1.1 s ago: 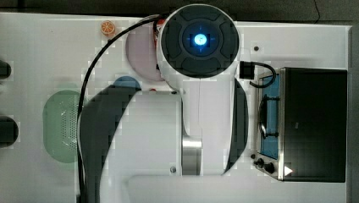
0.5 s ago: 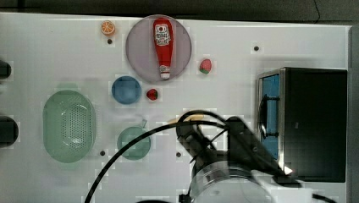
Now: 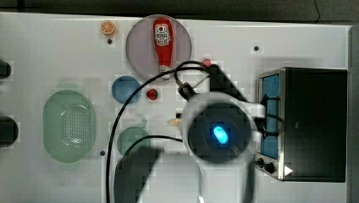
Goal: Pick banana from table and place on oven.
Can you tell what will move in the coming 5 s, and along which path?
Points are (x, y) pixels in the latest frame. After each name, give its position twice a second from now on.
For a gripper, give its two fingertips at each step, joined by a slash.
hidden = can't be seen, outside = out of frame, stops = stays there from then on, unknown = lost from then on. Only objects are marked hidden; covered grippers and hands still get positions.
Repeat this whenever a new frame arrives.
peeled toy banana: (188, 122) (188, 122) (188, 122) (188, 123) (189, 123) (189, 124) (191, 124) (213, 105) (306, 103) (314, 148) (325, 143)
gripper: (212, 124)/(190, 97) (200, 135)/(185, 115) (199, 129)/(183, 111) (200, 135)/(188, 120) (187, 120)/(181, 114) (192, 125)/(185, 117) (203, 129)/(193, 117) (231, 111)/(220, 97) (291, 122)/(280, 111) (338, 152)/(324, 140) (348, 144)/(320, 123)

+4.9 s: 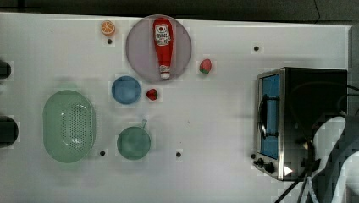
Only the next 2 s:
gripper: (351, 148)/(324, 127) (328, 127)/(299, 109) (262, 137)/(230, 109) (200, 147)/(165, 112) (206, 149)/(177, 117)

